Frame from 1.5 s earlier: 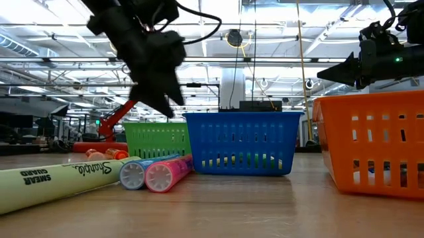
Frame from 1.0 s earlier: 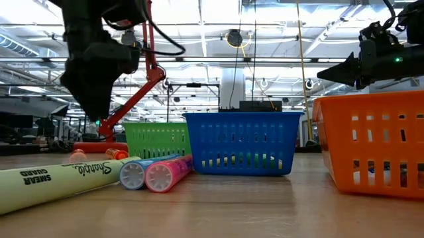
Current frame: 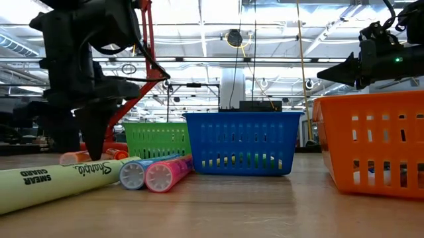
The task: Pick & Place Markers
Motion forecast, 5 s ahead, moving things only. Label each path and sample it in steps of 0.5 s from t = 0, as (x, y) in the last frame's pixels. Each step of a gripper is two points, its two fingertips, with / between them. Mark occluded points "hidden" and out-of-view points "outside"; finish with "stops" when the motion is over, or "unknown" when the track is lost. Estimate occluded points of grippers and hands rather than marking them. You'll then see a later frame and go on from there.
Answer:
orange highlighter: (83, 157) (111, 126) (140, 95) (168, 63) (173, 105) (174, 122) (169, 148) (168, 154) stops
orange highlighter: (117, 155) (117, 155) (117, 155) (117, 155) (117, 155) (117, 155) (117, 155) (117, 155) (111, 155) (99, 155) (107, 128)
robot's left gripper: (74, 168)/(93, 166) (45, 168)/(52, 169) (95, 116)/(100, 115) (180, 59)/(183, 55) (186, 111)/(190, 108) (186, 118)/(190, 115) (184, 119)/(191, 113) (111, 118)/(122, 113) (107, 142)/(123, 139) (88, 166)/(104, 168) (84, 162)/(89, 163)

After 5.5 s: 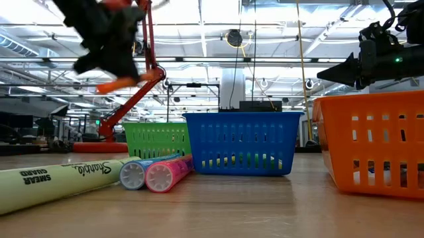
orange highlighter: (128, 81) (140, 79) (152, 76) (165, 83) (174, 118) (173, 129) (163, 153) stops
yellow Sharpie highlighter: (61, 182) (61, 182) (61, 182) (61, 182) (61, 182) (61, 182) (61, 182) (61, 182) (61, 182) (61, 182) (70, 169)
robot's left gripper: (135, 86)/(139, 83) (175, 65)/(177, 60) (173, 66)/(176, 62) (178, 79)/(180, 75) (185, 116)/(188, 114) (183, 118)/(192, 108) (171, 69)/(164, 22) (96, 35)/outside (102, 133)/(125, 121) (61, 199)/(94, 206) (36, 203)/(55, 211)

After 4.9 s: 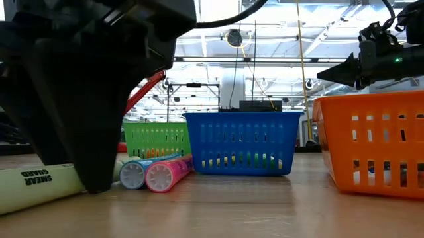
yellow Sharpie highlighter: (61, 182) (104, 116) (148, 50) hidden hidden hidden hidden hidden hidden hidden hidden
blue highlighter: (146, 171) (157, 172) (168, 173) (170, 173) (170, 173) (170, 173) (165, 173) (125, 173) (45, 171) (9, 166) (4, 163)
pink highlighter: (170, 173) (182, 173) (194, 173) stops
robot's left gripper: (33, 203)/(60, 212) (57, 191)/(61, 194) (151, 52)/(157, 48) (176, 82)/(185, 80) (172, 99)/(183, 95) outside (188, 136)/(205, 127) (162, 153)/(180, 147) (86, 147)/(105, 142) outside outside

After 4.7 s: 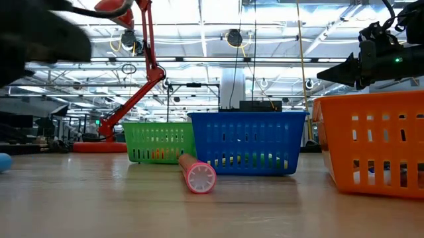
blue highlighter: (2, 163) (5, 163) (9, 163) (35, 159) (134, 73) (177, 80) (169, 136) hidden hidden hidden hidden
pink highlighter: (197, 173) (197, 173) (197, 173) (197, 173) (197, 173) (197, 173) (197, 173) (197, 173) (197, 173) (197, 173) (183, 174)
robot's left gripper: outside outside outside outside/(11, 179) (147, 69)/(154, 67) (175, 82)/(180, 82) (163, 129)/(169, 130) (155, 117)/(178, 114) (201, 55)/outside (184, 115)/(226, 76) (179, 161)/(222, 143)

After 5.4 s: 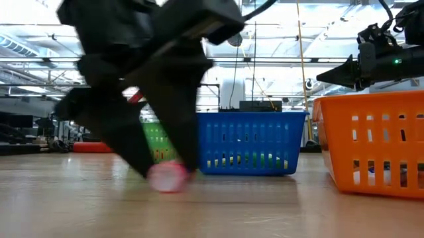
pink highlighter: (172, 175) (152, 169) (111, 144) (142, 83) (167, 94) hidden hidden hidden hidden hidden hidden
blue plastic basket: (248, 143) (268, 143) stops
orange plastic basket: (372, 143) (384, 143) (387, 143) stops
robot's left gripper: (117, 197)/(155, 195) (107, 196)/(116, 199) (97, 169)/(103, 170) (136, 65)/(142, 62) (160, 94)/(165, 93) (148, 136)/(156, 135) (156, 95)/(168, 82) (169, 48)/(160, 16) (118, 47)/(99, 18) (107, 59)/(90, 34) (107, 62)/(90, 37)

